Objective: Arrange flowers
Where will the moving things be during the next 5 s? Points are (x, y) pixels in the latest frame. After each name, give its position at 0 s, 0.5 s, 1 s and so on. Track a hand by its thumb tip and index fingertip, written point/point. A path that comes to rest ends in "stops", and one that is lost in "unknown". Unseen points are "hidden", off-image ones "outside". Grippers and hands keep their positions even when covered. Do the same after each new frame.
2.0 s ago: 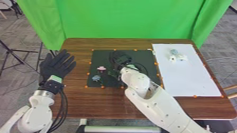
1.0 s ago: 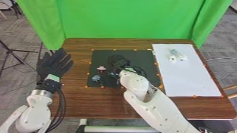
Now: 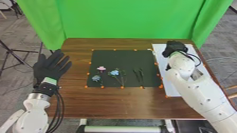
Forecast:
left robot hand: (42, 55)/(60, 50) (43, 55)/(60, 50) (44, 55)/(60, 50) (45, 55)/(61, 50) (47, 55)/(64, 50) (49, 54)/(65, 49) (50, 54)/(66, 49) (49, 55)/(64, 50) stops
right robot hand: (164, 56)/(167, 50) (169, 60)/(169, 55) (170, 62)/(170, 57) (159, 62)/(160, 57) (131, 62)/(130, 57) (124, 67)/(122, 62) (123, 71)/(121, 66) (124, 72)/(121, 67) (129, 69)/(126, 65) (126, 70)/(124, 66) (124, 72)/(121, 68)

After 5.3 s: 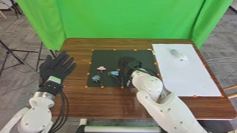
right robot hand: (123, 73)/(120, 69) (123, 72)/(122, 67) (123, 71)/(124, 66) (124, 69)/(126, 64) (139, 60)/(142, 54) (176, 57)/(180, 52) (178, 61)/(181, 56) (180, 63)/(180, 58) (181, 64)/(182, 59) (183, 65)/(184, 61) (166, 64)/(165, 59)

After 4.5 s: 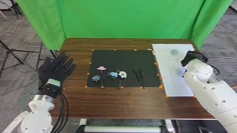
large white flower head: hidden hidden (139, 61) (137, 64) (137, 66) (141, 66) (144, 66) (142, 67) (140, 68) stops
left robot hand: (48, 58)/(64, 53) (49, 58)/(65, 54) (50, 59)/(66, 54) (51, 59)/(66, 54) (49, 59)/(64, 55) (47, 61)/(63, 56) (47, 62)/(62, 58) (48, 62)/(63, 57) (48, 61)/(63, 57) (49, 60)/(64, 56) (51, 57)/(67, 52)
right robot hand: (183, 65)/(184, 61) (166, 64)/(165, 59) (149, 62)/(147, 57) (140, 65)/(138, 59) (142, 66)/(140, 61) (144, 66)/(143, 60) (145, 66)/(146, 59) (144, 66)/(145, 59) (143, 67)/(145, 59) (152, 60)/(156, 51) (168, 54)/(172, 46)

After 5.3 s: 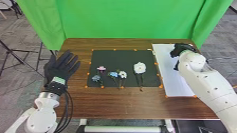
pale blue round flower head: hidden hidden (164, 56) (147, 64) (148, 71) (148, 74) stops
left robot hand: (53, 55)/(69, 50) (53, 56)/(69, 51) (50, 55)/(67, 50) (40, 56)/(57, 51) (41, 58)/(57, 52) (40, 58)/(56, 53) (36, 59)/(53, 54) (37, 59)/(54, 54) (36, 60)/(53, 54) (25, 60)/(41, 52) (15, 59)/(30, 49)
right robot hand: (172, 56)/(174, 50) (172, 59)/(172, 54) (166, 58)/(166, 53) (150, 66)/(149, 60) (151, 73)/(150, 67) (150, 78)/(151, 71) (148, 79)/(149, 71) (147, 79)/(148, 68) (151, 68)/(153, 56) (160, 51)/(163, 37) (161, 51)/(168, 34)

